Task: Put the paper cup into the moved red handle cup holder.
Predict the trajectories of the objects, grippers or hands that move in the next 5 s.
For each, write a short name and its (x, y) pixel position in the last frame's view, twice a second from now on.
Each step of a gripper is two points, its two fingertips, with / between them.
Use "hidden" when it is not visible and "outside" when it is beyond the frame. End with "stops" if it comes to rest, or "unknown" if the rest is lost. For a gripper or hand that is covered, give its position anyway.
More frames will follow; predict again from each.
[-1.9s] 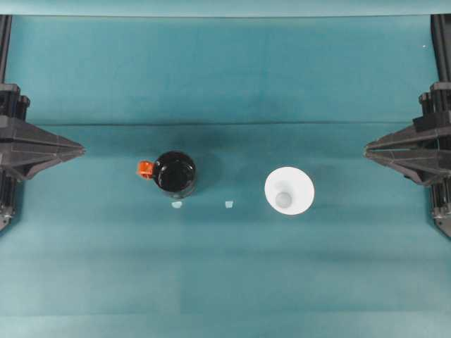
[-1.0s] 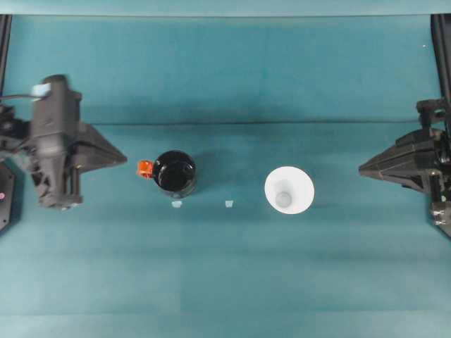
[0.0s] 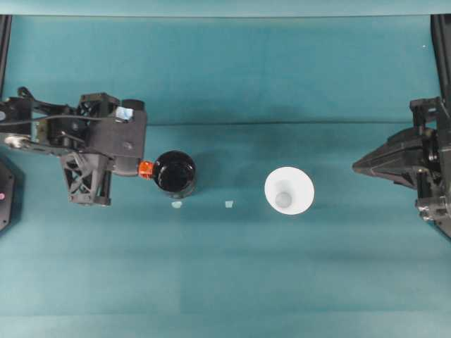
black cup holder with red handle: (173, 174) (173, 174) (173, 174) (173, 174) (173, 174) (175, 167) (177, 160) (187, 165) (202, 179) (217, 192) (224, 197)
left gripper: (137, 162)/(136, 170) (138, 156)/(138, 180) (146, 157)/(144, 188) (152, 159)/(150, 188) (152, 162)/(151, 187) (153, 158)/(151, 176) (153, 153)/(151, 165) (163, 159)/(161, 168) (179, 171)/(177, 180) (196, 183)/(193, 193) (200, 184)/(197, 198)

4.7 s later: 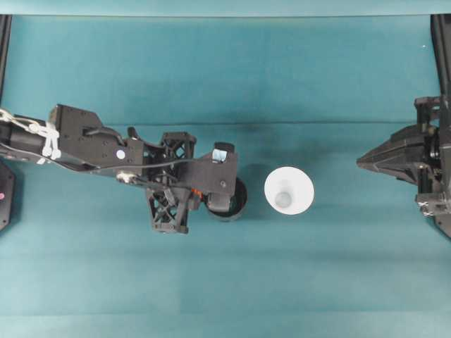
white paper cup: (289, 190) (289, 190) (289, 190) (289, 190) (289, 190) (289, 190) (288, 190) (287, 189) (285, 189) (269, 176) (253, 164)
left gripper: (202, 188)/(199, 198) (199, 181)/(195, 199) (195, 174)/(190, 199) (192, 167)/(185, 200) (163, 163)/(160, 197) (135, 158)/(134, 195) (123, 155)/(123, 192) (123, 153)/(124, 190) stops
right gripper: (357, 161)/(357, 164) (356, 158)/(356, 168) (356, 155)/(355, 172) (355, 152)/(354, 176) (331, 152)/(327, 178) (307, 153)/(300, 180) (296, 158)/(289, 181) (295, 167)/(289, 182) (293, 175)/(289, 183) (278, 165)/(274, 172) (264, 154)/(259, 162)

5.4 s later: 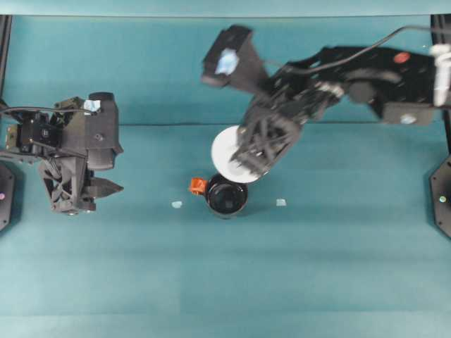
white paper cup: (240, 154) (227, 175) (226, 186) (227, 189) stops
right gripper: (252, 146)/(247, 153) (239, 166)/(234, 173) (238, 175)/(234, 182) (239, 178)/(234, 185) (238, 172)/(232, 183) (236, 156)/(225, 174) (234, 140)/(219, 165) (238, 133)/(224, 170) (241, 135)/(230, 175) (255, 140)/(246, 184) (292, 131)/(286, 178)

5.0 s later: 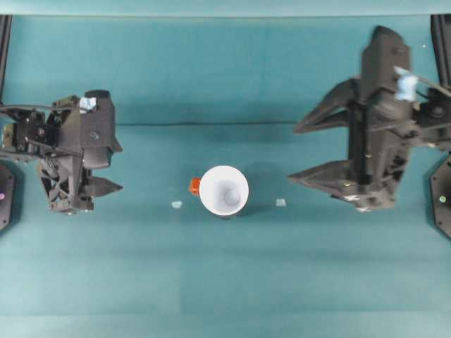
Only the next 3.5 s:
right gripper: (293, 131)/(287, 177) (308, 130)/(304, 177) (309, 132)/(304, 178) stops

